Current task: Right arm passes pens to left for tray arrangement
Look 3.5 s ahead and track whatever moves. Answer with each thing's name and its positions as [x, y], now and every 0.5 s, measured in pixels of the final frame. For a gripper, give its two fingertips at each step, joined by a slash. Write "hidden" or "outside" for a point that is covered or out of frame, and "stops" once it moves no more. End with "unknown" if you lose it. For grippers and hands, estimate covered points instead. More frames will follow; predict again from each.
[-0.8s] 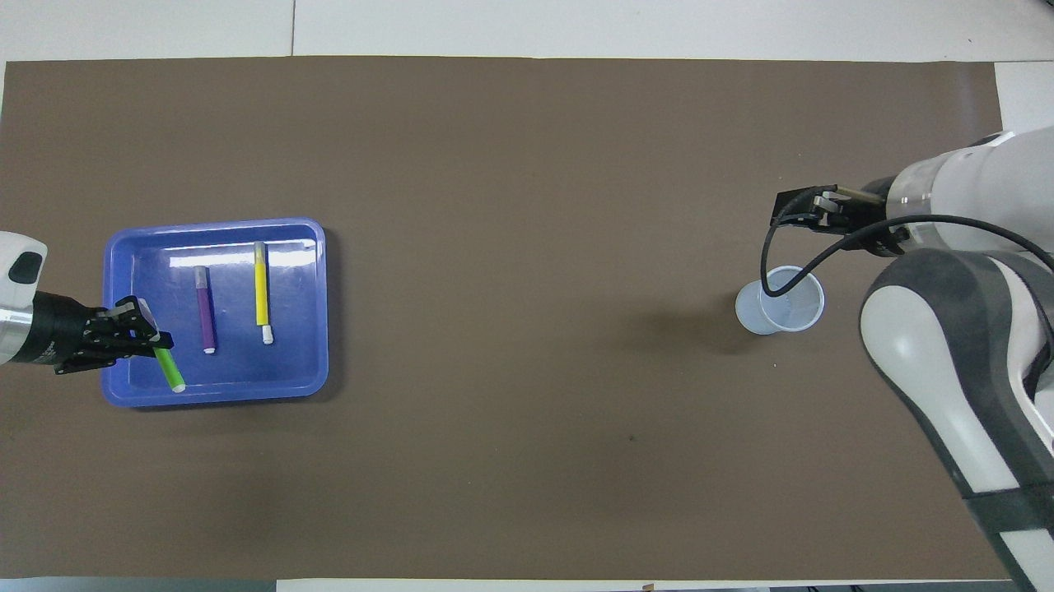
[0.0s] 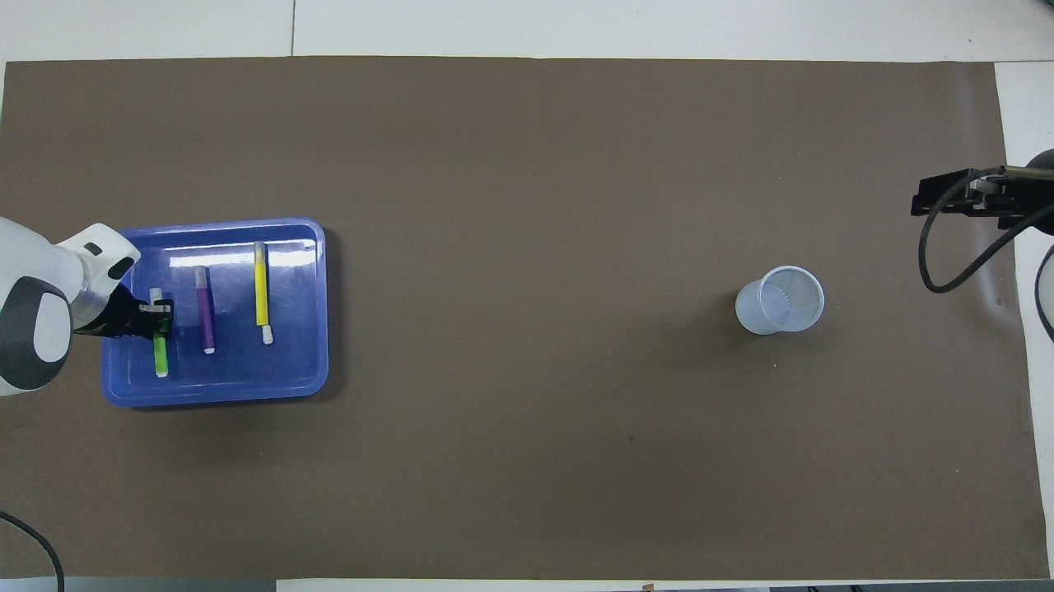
robot's left gripper: [164, 330]/[153, 332] [167, 328]/[153, 330] [183, 321]/[125, 330] [187, 317]/[127, 326] [199, 302]/[137, 307] [173, 312]/[100, 314] [99, 311]/[9, 319] [118, 306]/[27, 316]
robot's right gripper: [1000, 219]/[918, 207] [1013, 235]/[930, 222] [1011, 236]/[928, 224] [1019, 239]/[933, 228] [1024, 242]/[931, 233] [1004, 245]/[912, 236] [996, 245]/[904, 237] [993, 252]/[901, 244]

